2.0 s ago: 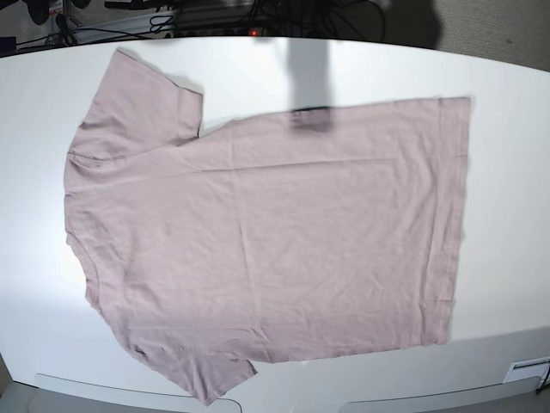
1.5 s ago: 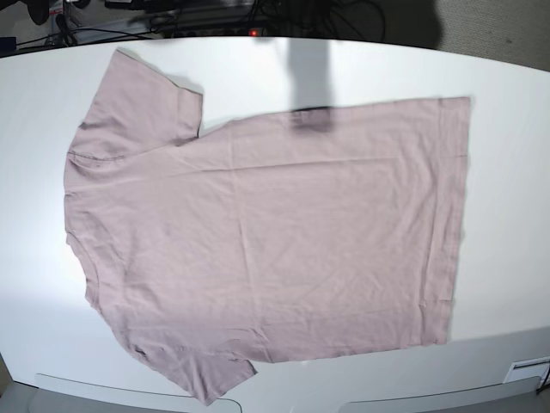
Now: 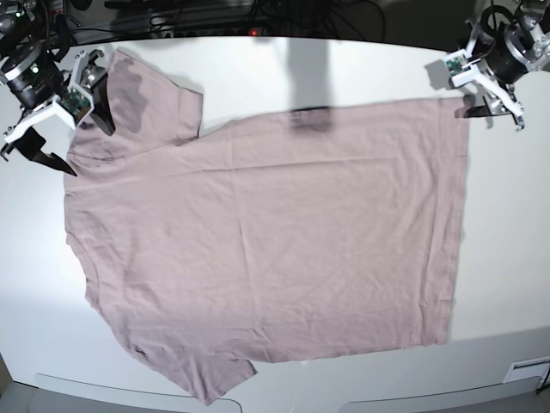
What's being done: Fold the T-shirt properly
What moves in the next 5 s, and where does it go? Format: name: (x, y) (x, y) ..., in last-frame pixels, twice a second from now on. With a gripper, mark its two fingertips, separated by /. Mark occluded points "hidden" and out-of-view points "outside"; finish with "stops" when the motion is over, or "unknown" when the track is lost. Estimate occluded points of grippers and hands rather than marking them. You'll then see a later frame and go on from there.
robot's left gripper: (466, 114)/(455, 87) (474, 107)/(465, 82) (438, 104)/(434, 84) (458, 104)/(454, 85) (449, 91)/(448, 90) (446, 92)/(446, 90) stops
robot's right gripper: (112, 121)/(82, 161) (114, 122)/(83, 161) (114, 122)/(83, 162) (114, 122)/(83, 162) (114, 122)/(83, 161) (116, 82)/(93, 124) (145, 31)/(129, 68) (163, 28)/(146, 66) (151, 55)/(131, 91) (126, 42)/(109, 78) (102, 46)/(91, 79)

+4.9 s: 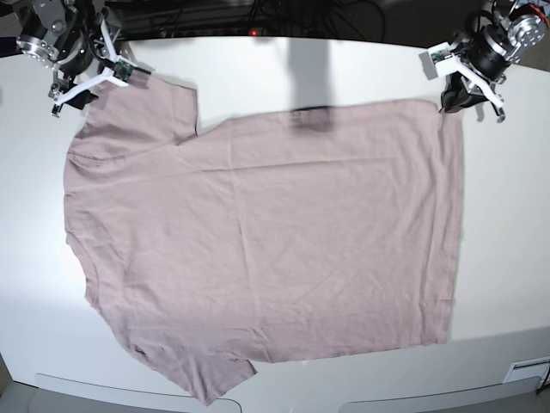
pink T-shirt: (260, 231) (260, 232) (260, 232) (260, 232) (260, 231) (261, 230) (265, 234) (268, 242) (270, 246) (270, 248) (270, 251)
robot's left gripper: (443, 90)/(442, 89) (442, 90)/(442, 89) (442, 90)/(442, 89) (442, 90)/(442, 89) (443, 91)/(443, 90) (456, 115)/(456, 114) (467, 122)/(466, 121) (471, 154)/(471, 153) (482, 167)/(481, 166) (483, 179)/(482, 178) (480, 200)/(480, 199)
robot's right gripper: (105, 46)/(94, 79) (102, 52)/(98, 66) (108, 51)/(105, 65) (115, 53)/(115, 54) (130, 52)/(129, 53) (125, 78)/(124, 79) (118, 103)/(118, 104) (117, 144)/(116, 145) (118, 156)/(117, 157) (120, 194)/(119, 195) (117, 205)/(116, 206)

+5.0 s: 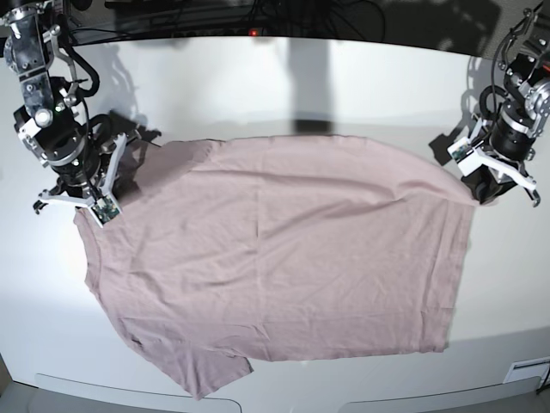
pink T-shirt: (270, 251) (268, 253) (265, 268) (263, 274) stops
robot's left gripper: (480, 200)/(480, 199) (467, 230)/(466, 229) (477, 240)/(476, 239) (460, 254)/(459, 254) (458, 242)/(457, 241) (459, 249)/(451, 243) (445, 276)/(435, 269) (449, 304)/(437, 300) (436, 282)/(423, 276) (432, 256)/(419, 251) (415, 239)/(402, 234)
robot's right gripper: (116, 205)/(115, 206) (130, 208)/(129, 209) (113, 262)/(112, 263) (104, 276)/(103, 276) (103, 267)/(102, 267) (103, 267)/(102, 267) (104, 263)/(103, 263) (106, 269)/(105, 269) (156, 271)/(133, 286) (175, 218)/(156, 238) (173, 241)/(154, 261)

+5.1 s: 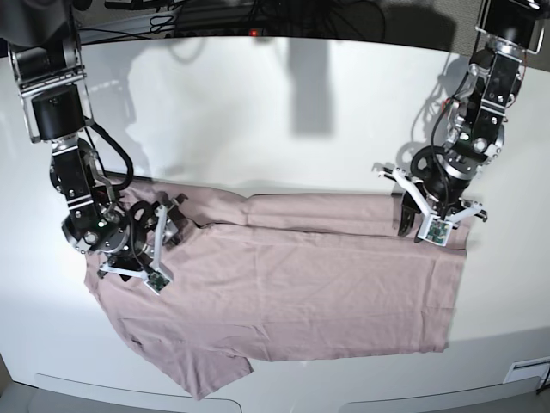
robot's left gripper: (413, 238)/(400, 233) (413, 238)/(401, 233) (413, 238)/(401, 233) (413, 238)/(401, 233) (413, 238)/(401, 232) (413, 238)/(401, 233) (413, 238)/(401, 233) (413, 238)/(401, 232) (413, 237)/(401, 232) (415, 236)/(402, 230) (423, 212)/(412, 207)
robot's right gripper: (179, 241)/(159, 261) (171, 224)/(153, 245) (182, 220)/(163, 239) (191, 210)/(175, 233) (189, 232)/(175, 255) (186, 243)/(185, 245) (200, 256)/(199, 257) (208, 279)/(196, 297) (216, 285)/(193, 305) (163, 235)/(138, 243) (167, 213)/(142, 221)

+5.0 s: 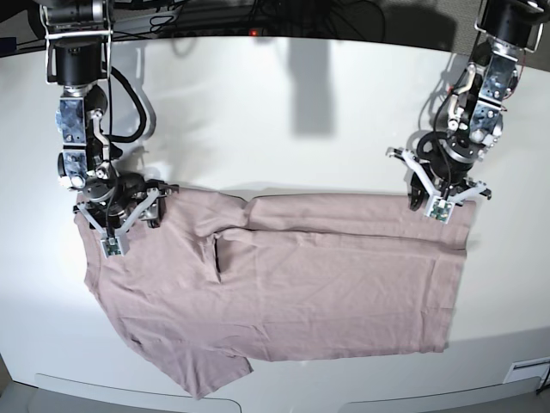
pink T-shirt: (263, 274) (262, 274) (260, 269) (256, 256) (252, 234) (232, 208) (229, 205) (229, 205) (230, 204) (237, 197) (246, 182)
robot's left gripper: (423, 212)/(412, 207) (430, 242)/(418, 238) (411, 213)/(399, 211) (417, 179)/(406, 175) (415, 153)/(404, 149) (453, 105)/(442, 104) (430, 121)/(416, 118) (419, 148)/(407, 145) (417, 131)/(406, 128) (436, 112)/(424, 110) (453, 97)/(442, 95)
robot's right gripper: (167, 213)/(142, 221) (162, 210)/(137, 218) (161, 197)/(136, 206) (148, 178)/(124, 188) (145, 144)/(120, 155) (116, 112)/(90, 121) (115, 112)/(90, 122) (115, 112)/(90, 122) (118, 112)/(93, 121) (149, 95)/(123, 106) (151, 74)/(125, 87)

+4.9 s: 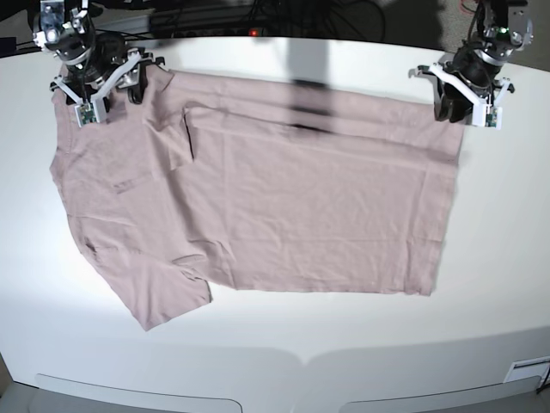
pink T-shirt: (242, 185) (255, 175) (257, 167) (252, 161) (250, 158) (250, 158) (249, 153) stops
robot's left gripper: (443, 101)/(431, 99) (471, 79)/(460, 78) (469, 63)/(458, 62) outside (462, 15)/(451, 13) (510, 67)/(497, 64) (516, 107)/(502, 105) (504, 167)/(490, 165) (516, 239)/(505, 238) (449, 274)/(438, 270) (455, 256)/(444, 250)
robot's right gripper: (154, 74)/(127, 87) (136, 75)/(111, 90) (136, 74)/(111, 89) (135, 69)/(109, 84) (133, 65)/(107, 80) (133, 66)/(108, 81) (136, 84)/(109, 103) (125, 153)/(96, 170) (115, 217)/(84, 230) (112, 206)/(81, 219) (117, 198)/(87, 211)

